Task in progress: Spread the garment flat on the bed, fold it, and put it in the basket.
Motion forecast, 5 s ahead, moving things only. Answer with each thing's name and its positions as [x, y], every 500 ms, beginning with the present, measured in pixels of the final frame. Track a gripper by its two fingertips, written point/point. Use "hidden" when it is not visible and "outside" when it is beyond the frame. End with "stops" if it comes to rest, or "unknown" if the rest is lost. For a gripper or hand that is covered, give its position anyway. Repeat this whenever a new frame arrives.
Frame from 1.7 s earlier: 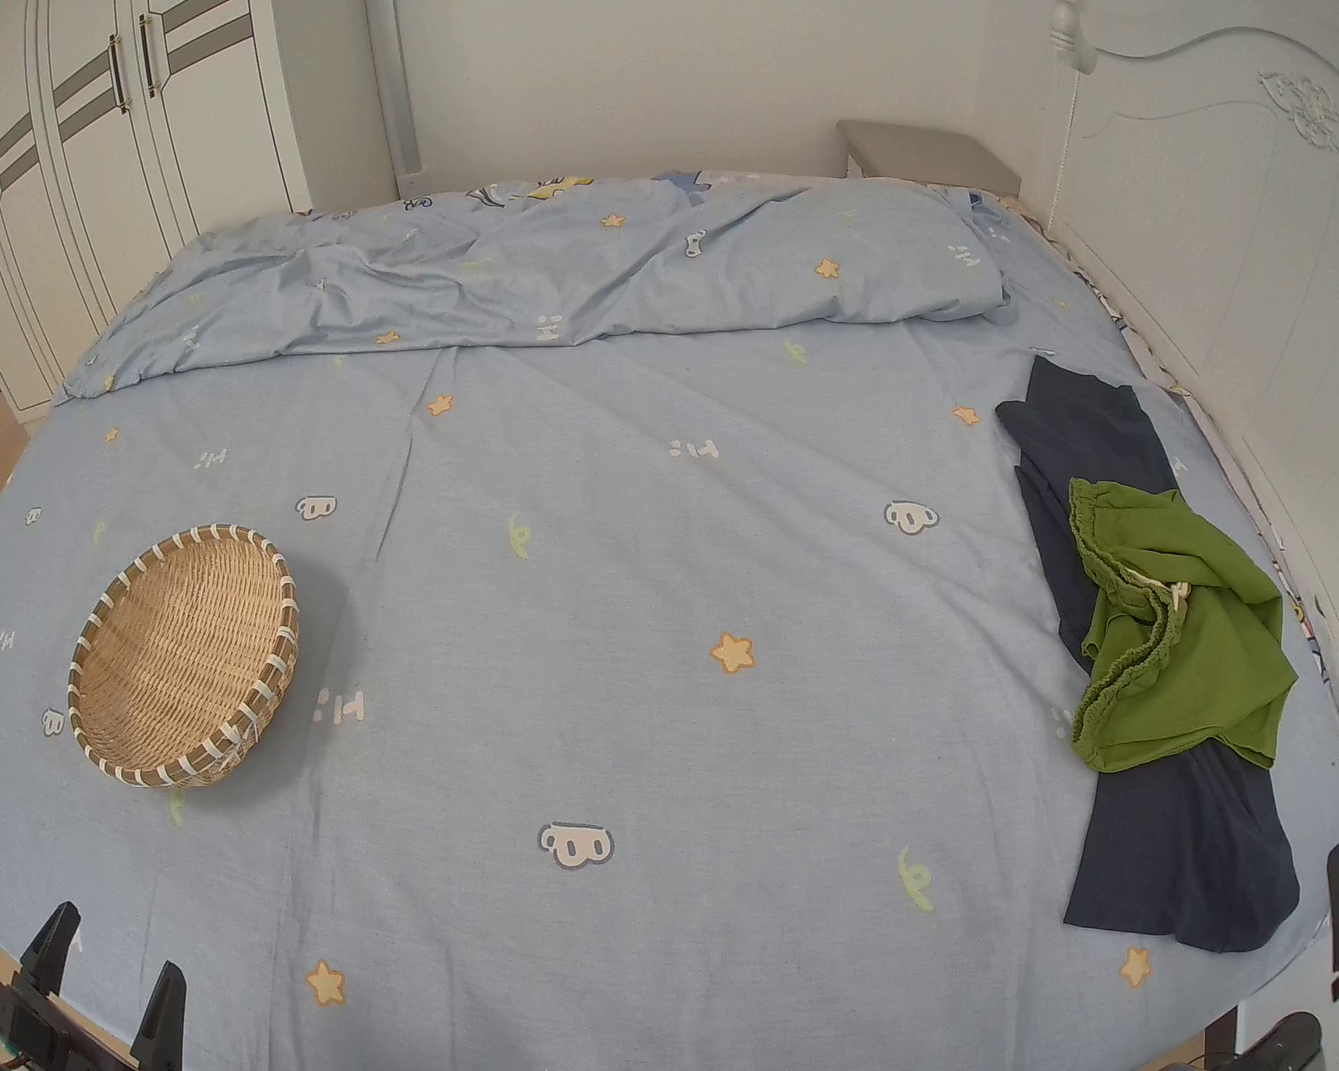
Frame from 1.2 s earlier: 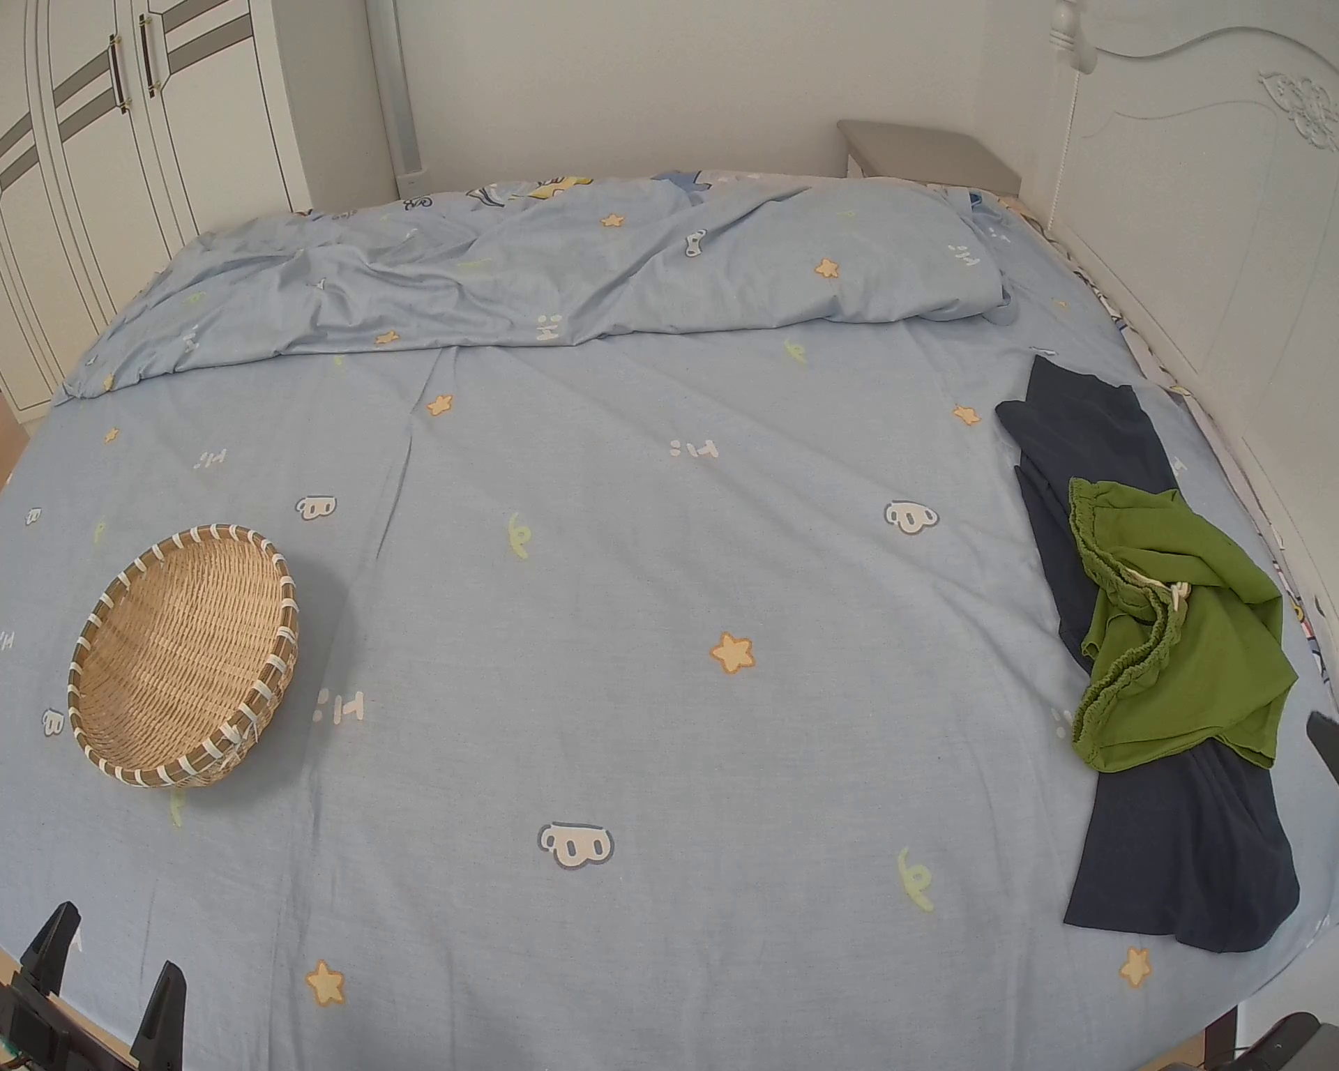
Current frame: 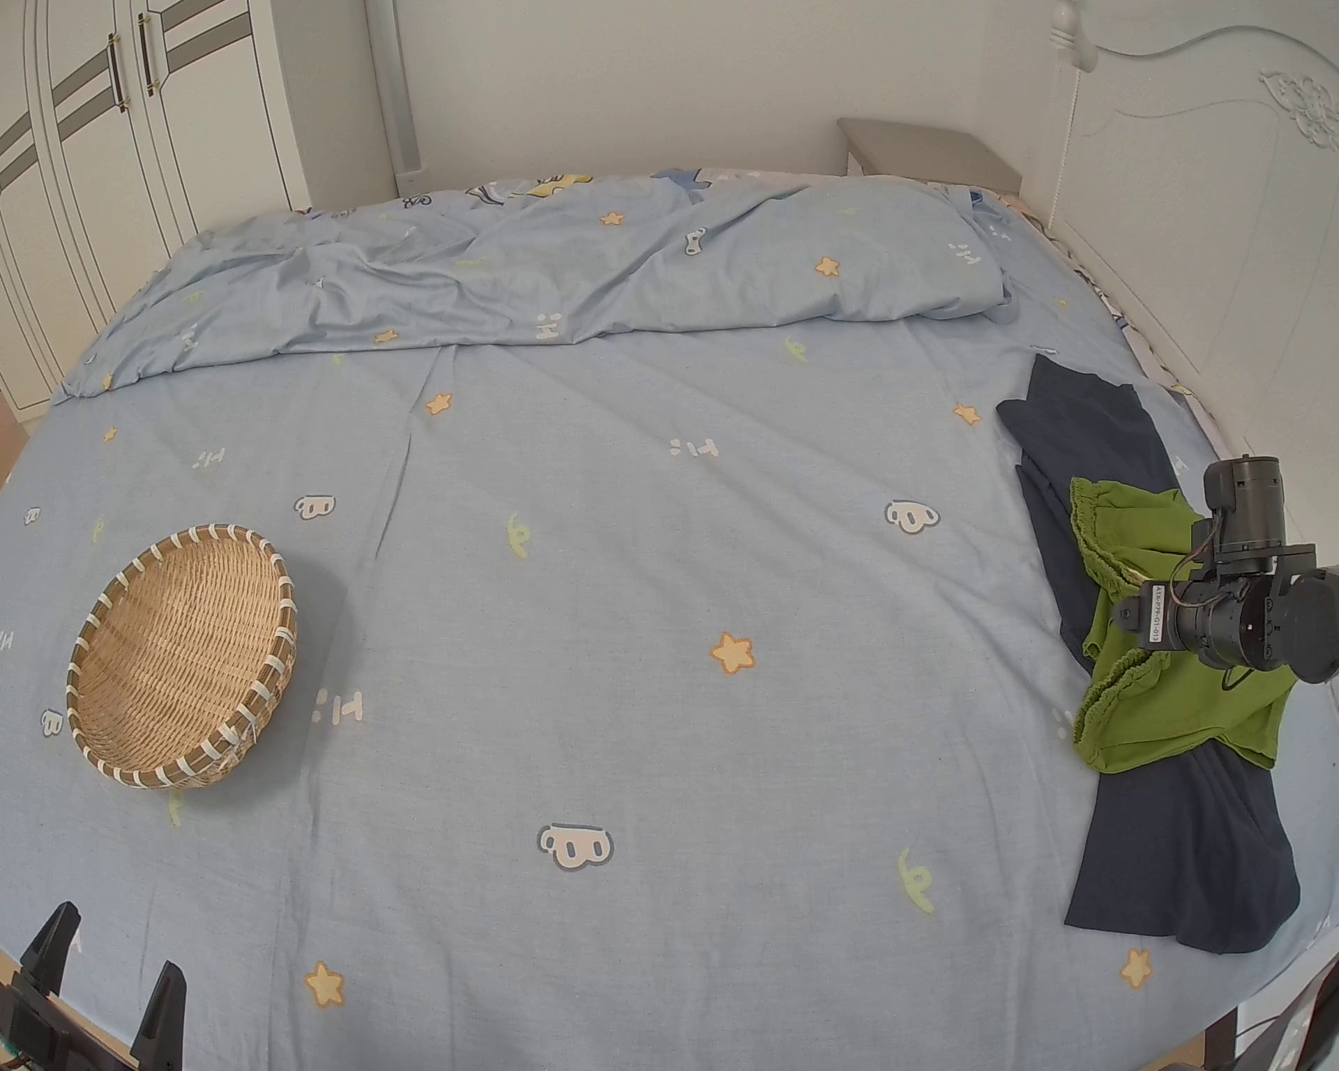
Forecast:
green drawstring shorts: [1178, 632] [1179, 632] [1180, 632] [1094, 659] [950, 706] [807, 752] [767, 768] [753, 777] stops
robot's left gripper: [69, 899]/[166, 960] [69, 899]/[166, 960] [69, 899]/[166, 960] [69, 899]/[166, 960] [69, 899]/[166, 960] [69, 899]/[167, 961] [69, 899]/[167, 961] [69, 899]/[167, 961] [42, 829]/[114, 917] [249, 854]/[320, 896] [366, 905]/[433, 926]
robot's right gripper: [1114, 612]/[1201, 610] [1143, 609]/[1167, 609] [1141, 605]/[1151, 604] [1047, 555]/[1059, 558] [803, 573]/[820, 574] [535, 612]/[555, 612] [442, 653]/[565, 648] [457, 720]/[608, 706] [694, 637]/[834, 645] [959, 658]/[1041, 676] [1033, 678]/[1097, 686]

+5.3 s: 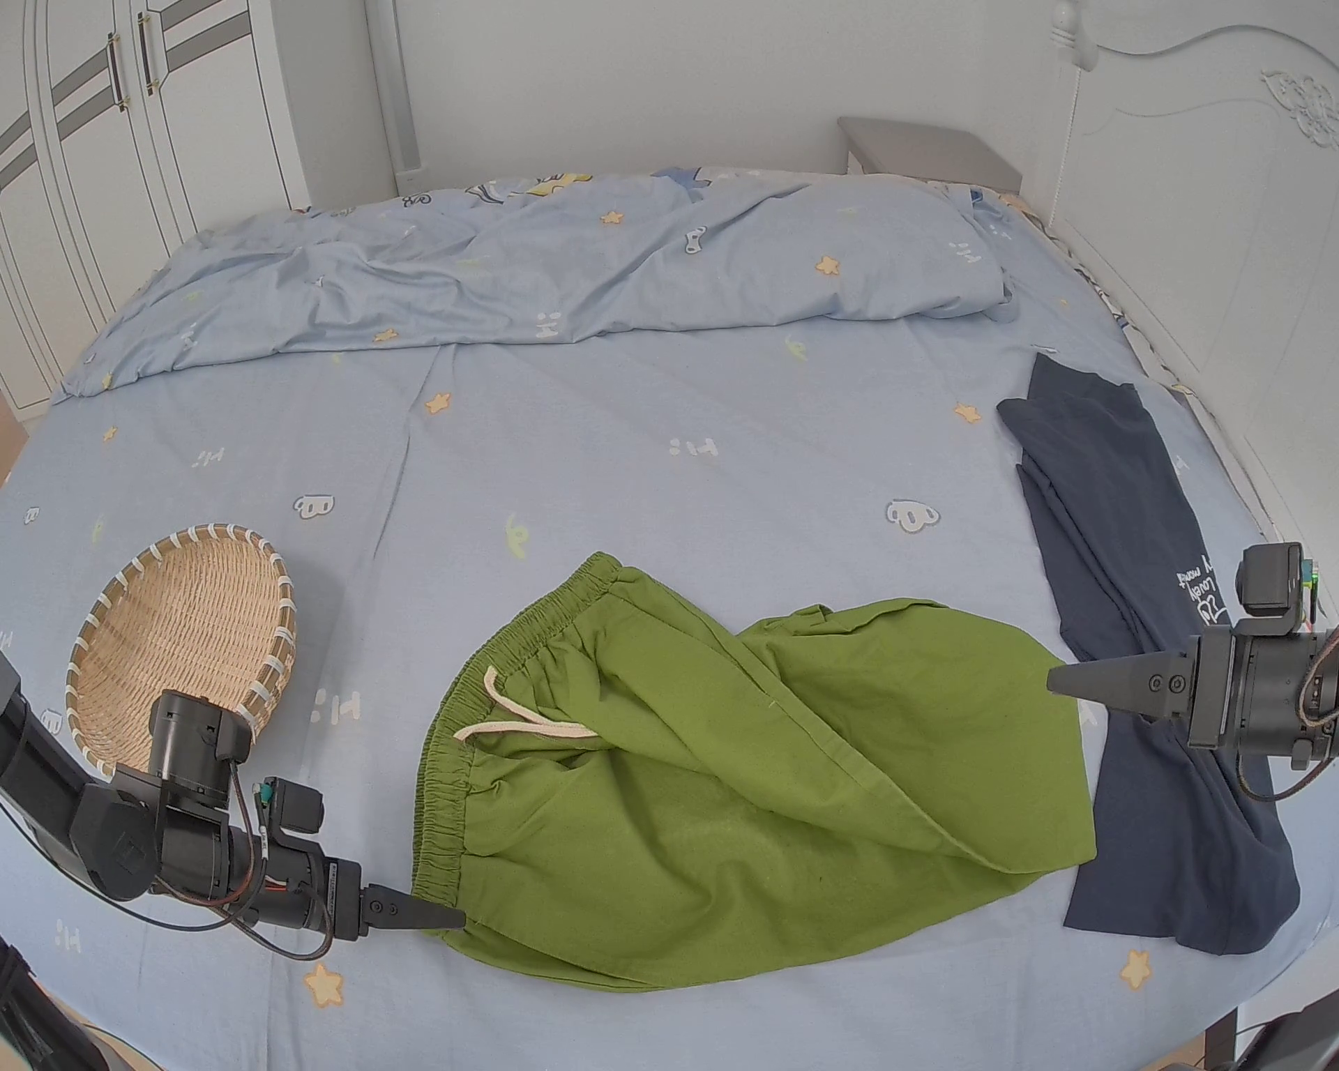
green drawstring shorts: [745, 782] [745, 782] [730, 784] [684, 805] [676, 812] [676, 812] [676, 812] [676, 812] [675, 826] [673, 850] [672, 874]
robot's left gripper: [389, 896]/[455, 911] [432, 887]/[489, 895] [423, 898]/[428, 897] [354, 903]/[358, 902] [356, 911]/[359, 910] [355, 910]/[358, 909] [356, 908]/[359, 908] [356, 909]/[359, 908] [356, 908]/[359, 907] [350, 926]/[353, 924] [324, 969]/[328, 967]
robot's right gripper: [1047, 680]/[1108, 687] [1047, 685]/[1108, 692] [1042, 709]/[1105, 713] [1046, 909]/[1101, 893] [1012, 980]/[1071, 944] [983, 959]/[1042, 917] [968, 943]/[1024, 904] [951, 949]/[1008, 911] [974, 935]/[987, 926] [986, 953]/[992, 949] [1010, 994]/[1016, 990]

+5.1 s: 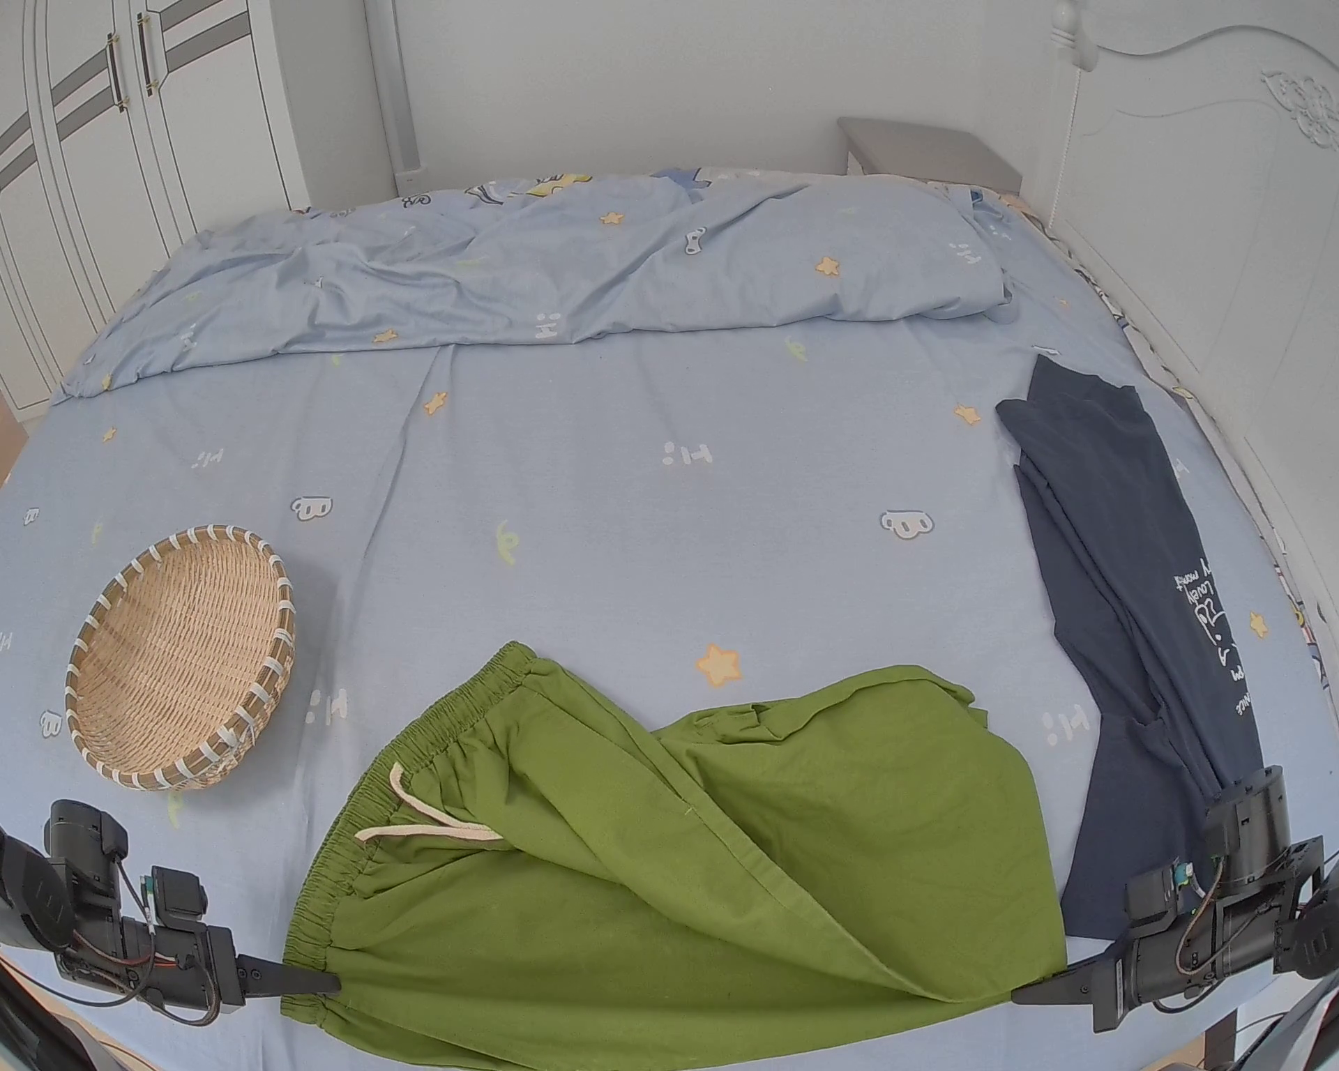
green drawstring shorts: [672, 879] [669, 885] [667, 885] [667, 885] [667, 885] [667, 885] [667, 885] [662, 877] [649, 860] [644, 851] [644, 849]
robot's left gripper: [325, 976]/[328, 974] [328, 987]/[332, 986] [307, 980]/[342, 970] [265, 814]/[310, 808] [355, 606]/[409, 599] [451, 646]/[510, 641] [483, 682]/[543, 680] [503, 686]/[510, 686] [427, 618]/[433, 616] [422, 595]/[428, 594] [426, 593]/[432, 592]
robot's right gripper: [1009, 995]/[1015, 990] [996, 1013]/[1001, 1008] [979, 1017]/[1035, 973] [1048, 826]/[1102, 794] [1056, 649]/[1108, 627] [1026, 650]/[1080, 625] [1024, 650]/[1080, 626] [1024, 649]/[1081, 626] [1013, 667]/[1069, 640] [972, 771]/[1031, 735] [971, 908]/[1027, 845]

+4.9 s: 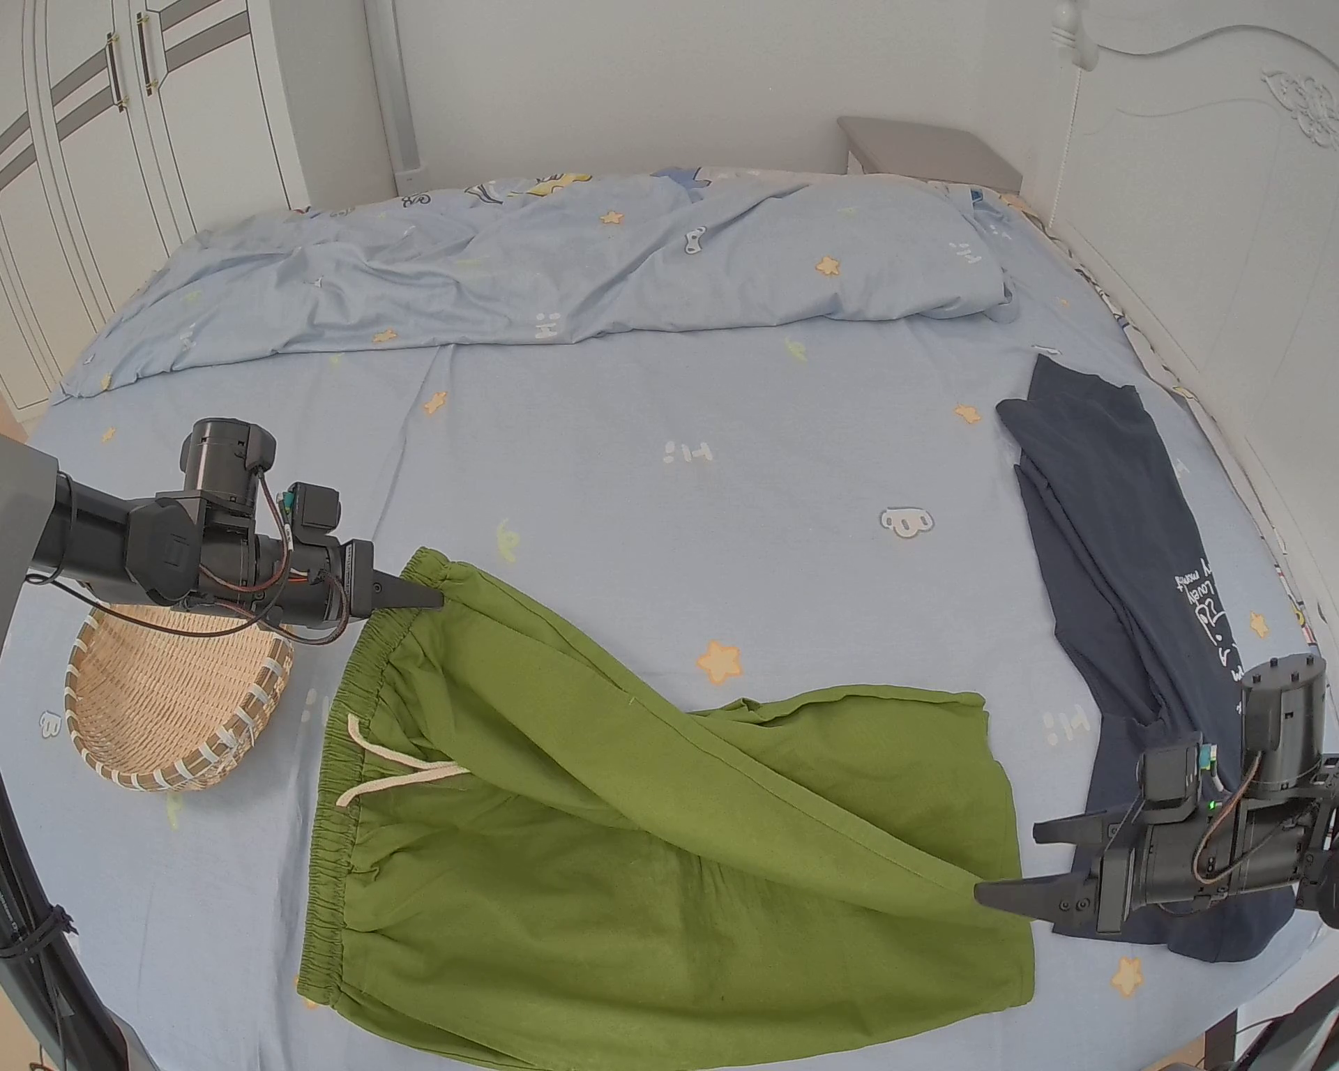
green drawstring shorts: [644, 849] [644, 849] [644, 849] [643, 848] [657, 821] [676, 762] [676, 745] [672, 738] [663, 740] [669, 757] [669, 758]
robot's left gripper: [425, 593]/[432, 591] [426, 595]/[432, 593] [428, 597]/[434, 595] [426, 600]/[432, 599] [409, 586]/[415, 584] [377, 527]/[383, 525] [365, 522]/[371, 519] [370, 508]/[375, 505] [370, 498]/[375, 495] [359, 512]/[385, 498] [358, 518]/[402, 495]
robot's right gripper: [971, 890]/[1027, 832] [955, 950]/[1010, 878] [955, 923]/[973, 902] [961, 863]/[967, 858] [1002, 610]/[1008, 608] [973, 457]/[978, 457] [926, 432]/[932, 433] [920, 435]/[926, 436] [917, 501]/[923, 502] [905, 512]/[929, 514] [883, 495]/[950, 503]

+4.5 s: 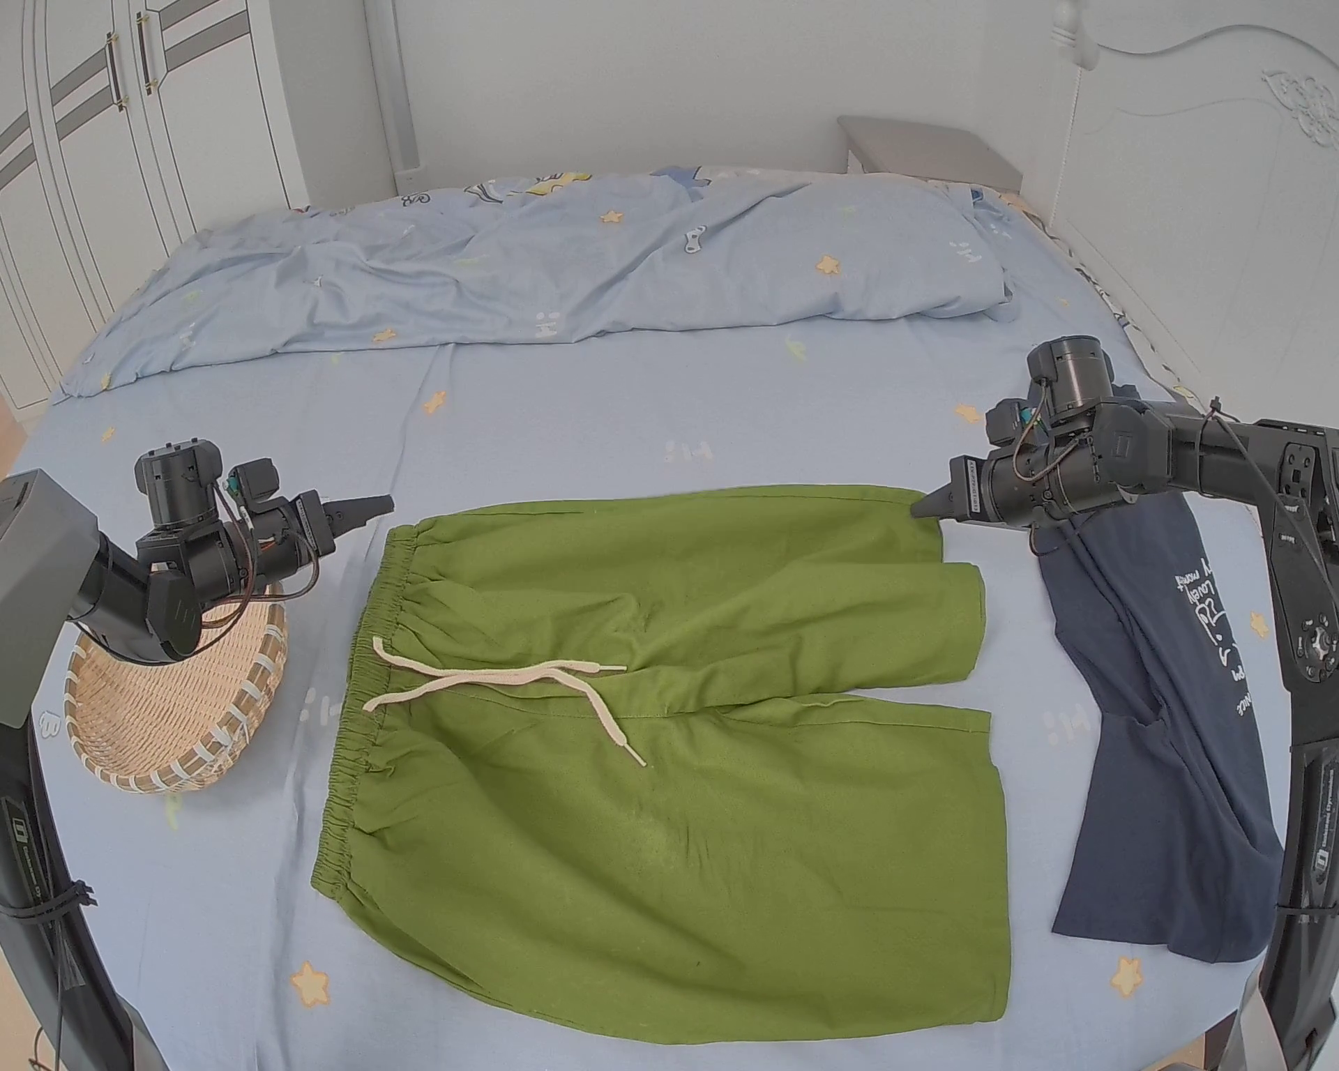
robot's left gripper: [359, 512]/[385, 498] [358, 518]/[402, 495] [352, 518]/[398, 492] [335, 651]/[376, 623] [308, 867]/[349, 874] [317, 922]/[356, 927] [338, 888]/[373, 881] [331, 875]/[360, 865] [342, 892]/[346, 890] [327, 924]/[331, 924] [327, 930]/[330, 930]
robot's right gripper: [905, 512]/[929, 514] [883, 495]/[950, 503] [975, 391]/[1042, 415] [1001, 587]/[1066, 607] [989, 906]/[1051, 889] [990, 950]/[1049, 922] [992, 945]/[1050, 917] [992, 946]/[1049, 919] [985, 967]/[1045, 940] [946, 981]/[1007, 954] [927, 1025]/[981, 999]

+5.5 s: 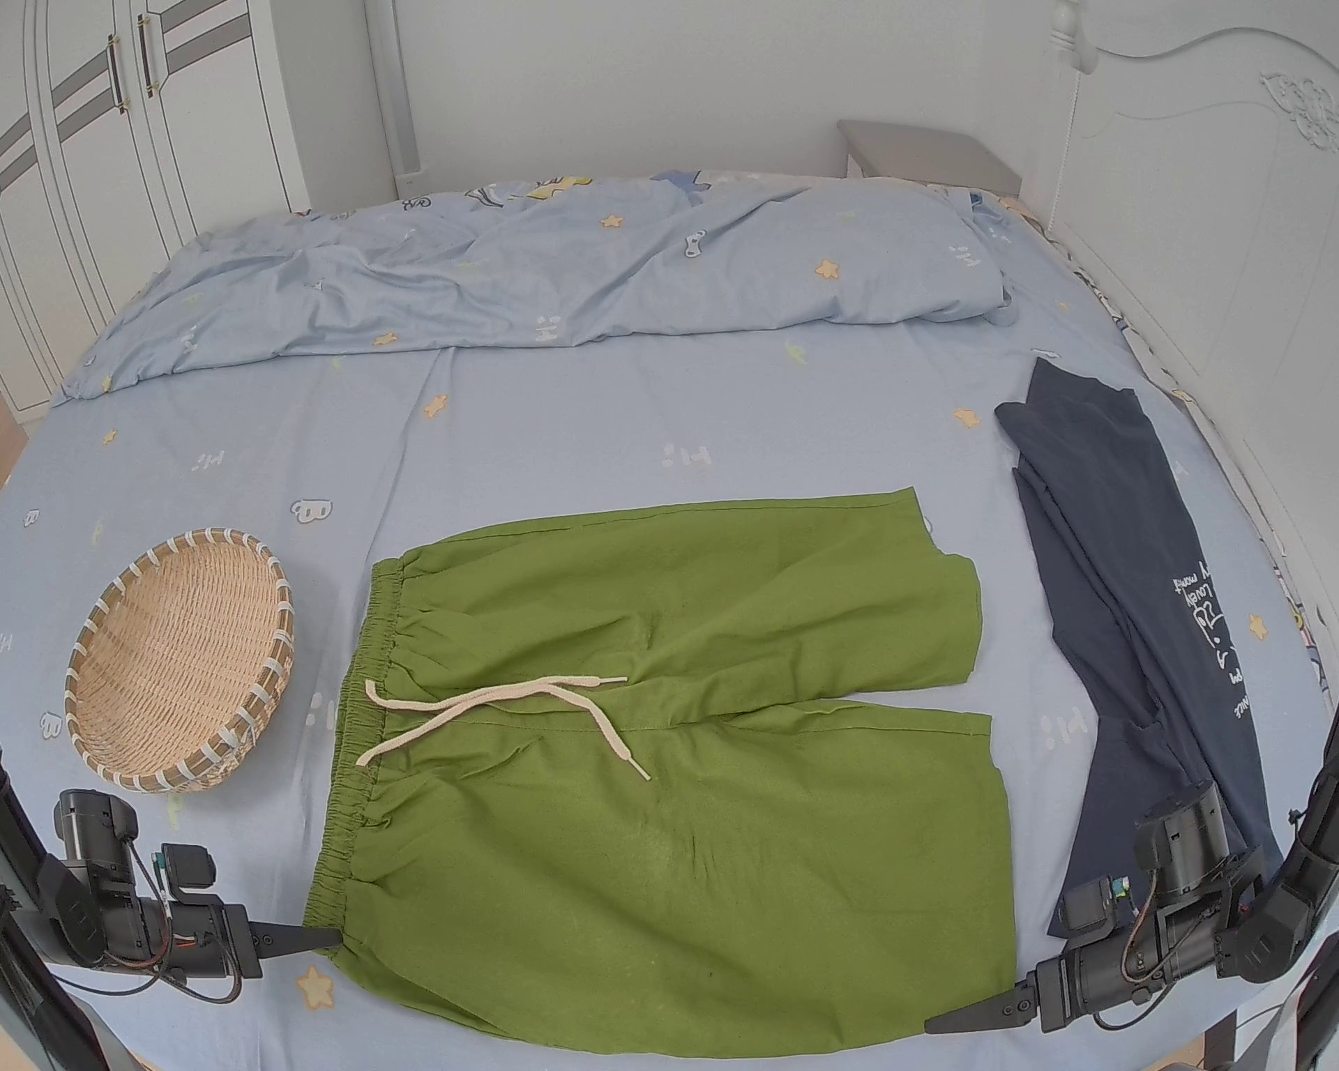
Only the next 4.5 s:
green drawstring shorts: [663, 774] [665, 781] [668, 795] [672, 812] [676, 810] [676, 745] [679, 698] [683, 651] [683, 630] [681, 628]
robot's left gripper: [329, 932]/[332, 932] [327, 935]/[330, 935] [320, 971]/[324, 969] [320, 1001]/[324, 1000] [328, 997]/[332, 995] [278, 840]/[281, 836] [278, 708]/[281, 701] [296, 637]/[299, 630] [304, 623]/[307, 616] [313, 612]/[317, 604]
robot's right gripper: [921, 1033]/[971, 1010] [965, 1025]/[970, 1023] outside/[995, 1070] outside [1034, 1012]/[1038, 1010] [1083, 801]/[1086, 801] [1049, 584]/[1052, 588] [981, 461]/[986, 466] [960, 412]/[965, 417] [948, 429]/[953, 433]

